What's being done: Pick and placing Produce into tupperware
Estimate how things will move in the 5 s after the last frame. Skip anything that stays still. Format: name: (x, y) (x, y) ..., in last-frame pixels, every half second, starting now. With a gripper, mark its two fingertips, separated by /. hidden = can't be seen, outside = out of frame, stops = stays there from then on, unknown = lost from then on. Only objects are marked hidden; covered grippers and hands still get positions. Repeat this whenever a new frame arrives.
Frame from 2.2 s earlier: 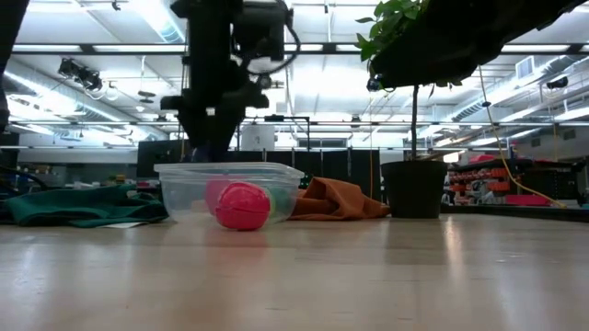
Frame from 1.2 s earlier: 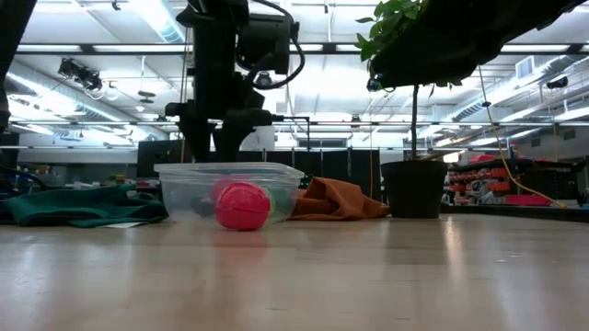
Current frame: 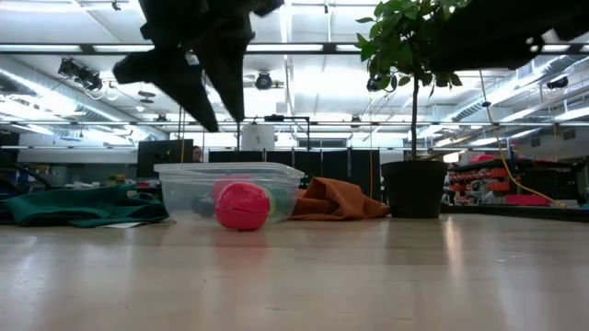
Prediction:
red toy fruit: (242, 206) (242, 206) (242, 206) (242, 206) (249, 206) (258, 207) (256, 208) (257, 208) (257, 206) (268, 202) (288, 125)
left gripper: (217, 132)/(240, 123) (225, 174)/(257, 165) (213, 185)/(252, 175) (208, 197)/(258, 188) (208, 210)/(269, 201) (218, 221)/(281, 212) (226, 228)/(287, 221) (230, 229)/(290, 222) (235, 229)/(286, 223) (248, 227)/(299, 215) (270, 153)/(319, 134)
right gripper: (425, 48)/(424, 66) (462, 40)/(452, 70) (464, 43)/(453, 72) (464, 44)/(453, 73) (464, 46)/(453, 74) (462, 47)/(452, 75) stops

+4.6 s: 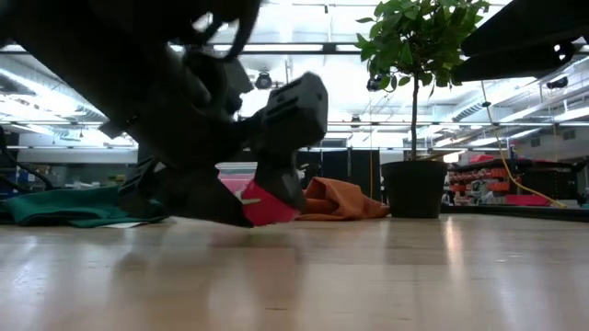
red toy fruit: (271, 200) (292, 107) (266, 93) (245, 118) (224, 143) (209, 154) (207, 157) stops
left gripper: (251, 227)/(303, 212) (275, 134)/(323, 115) (250, 114)/(289, 108) (228, 132)/(262, 136) (205, 154)/(239, 159) (188, 165)/(228, 167) stops
right gripper: (460, 49)/(451, 75) (458, 43)/(450, 73) (443, 16)/(434, 57) (429, 12)/(421, 55) (423, 13)/(416, 55) (416, 27)/(413, 53) (383, 51)/(385, 72) (360, 76)/(362, 99) (353, 100)/(354, 121) (347, 106)/(347, 126) (343, 101)/(343, 122)

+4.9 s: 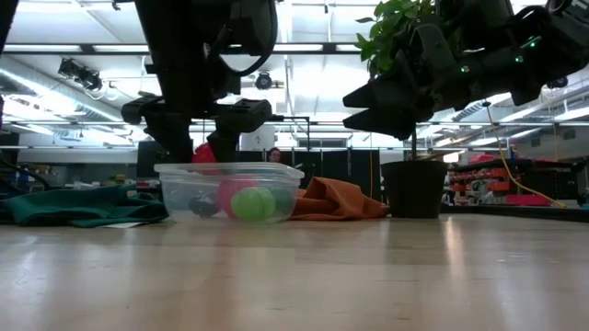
red toy fruit: (209, 159) (209, 160) (202, 191) (200, 201) stops
left gripper: (188, 169)/(228, 171) (188, 169)/(230, 171) (190, 169)/(232, 171) (200, 158)/(241, 161) (205, 135)/(247, 135) (204, 95)/(244, 88) (186, 75)/(221, 71) (183, 67)/(215, 64) stops
right gripper: (343, 101)/(343, 122) (343, 101)/(343, 122) (343, 101)/(343, 122) (343, 101)/(343, 122) (343, 100)/(343, 122) (368, 101)/(363, 124) (441, 66)/(423, 97) (471, 27)/(450, 58) (462, 32)/(440, 60) (458, 42)/(434, 65) (468, 42)/(445, 65)

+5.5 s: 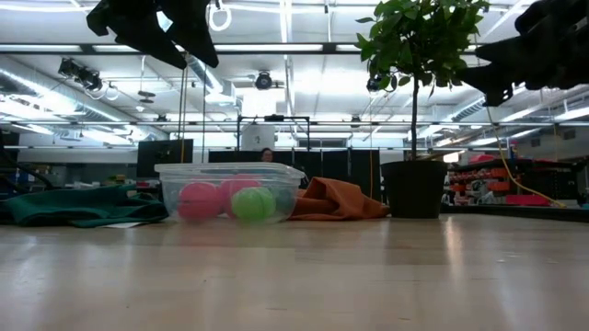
left gripper: (185, 69)/(216, 67) (185, 69)/(216, 67) (185, 69)/(216, 67) (185, 69)/(216, 67) (185, 69)/(216, 67) (182, 72)/(211, 73) (182, 99)/(197, 96) (192, 95)/(203, 91) (201, 91)/(209, 87) (211, 86)/(214, 83) (199, 69)/(202, 66)
right gripper: (474, 52)/(454, 74) (471, 50)/(450, 74) (475, 55)/(450, 78) (481, 58)/(459, 76) (472, 67)/(466, 74) stops

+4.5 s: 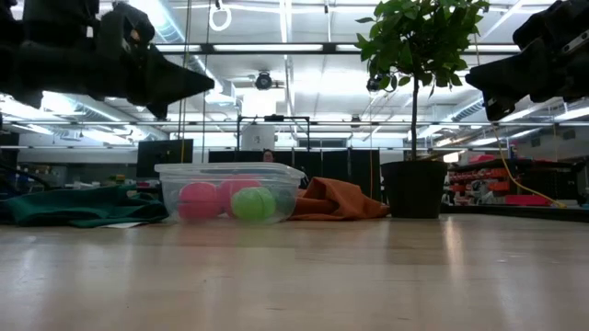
left gripper: (211, 86)/(214, 83) (199, 69)/(202, 66) (187, 52)/(190, 49) (173, 36)/(175, 32) (156, 25)/(159, 21) (151, 33)/(153, 30) (154, 57)/(157, 54) (147, 72)/(150, 68) stops

